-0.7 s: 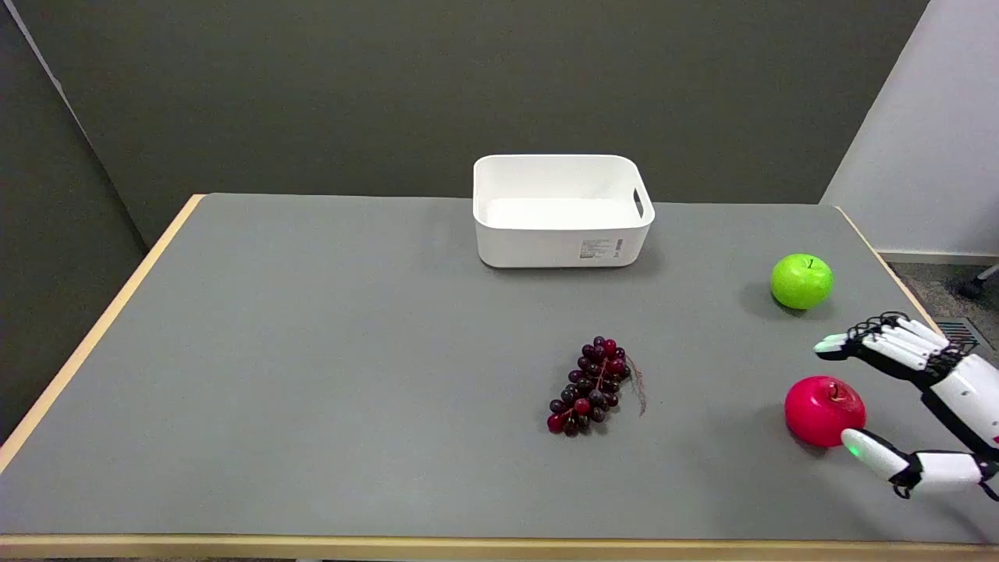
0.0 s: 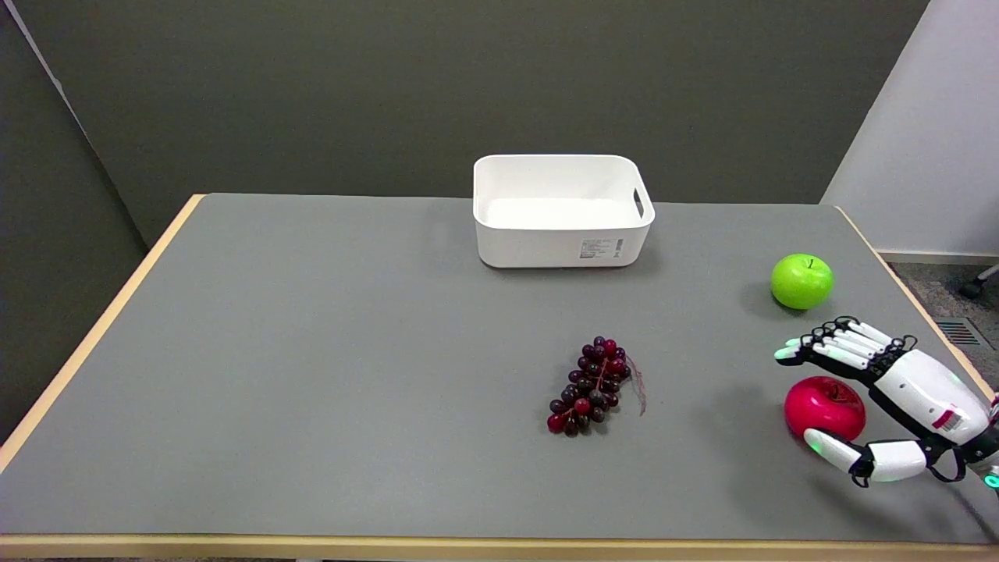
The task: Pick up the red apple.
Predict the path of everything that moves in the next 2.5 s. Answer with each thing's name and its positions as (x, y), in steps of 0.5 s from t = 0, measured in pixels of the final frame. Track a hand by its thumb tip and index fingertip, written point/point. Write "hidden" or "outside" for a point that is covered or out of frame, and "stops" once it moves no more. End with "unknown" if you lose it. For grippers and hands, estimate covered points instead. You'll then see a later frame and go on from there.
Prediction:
red apple: (824, 411) (825, 412) (831, 416) (842, 415) (864, 379) (891, 337)
white robot hand: (809, 434)/(777, 357) (803, 440)/(774, 374) (798, 446)/(784, 393) (794, 446)/(797, 392) (810, 402)/(823, 353) (830, 353)/(855, 308)

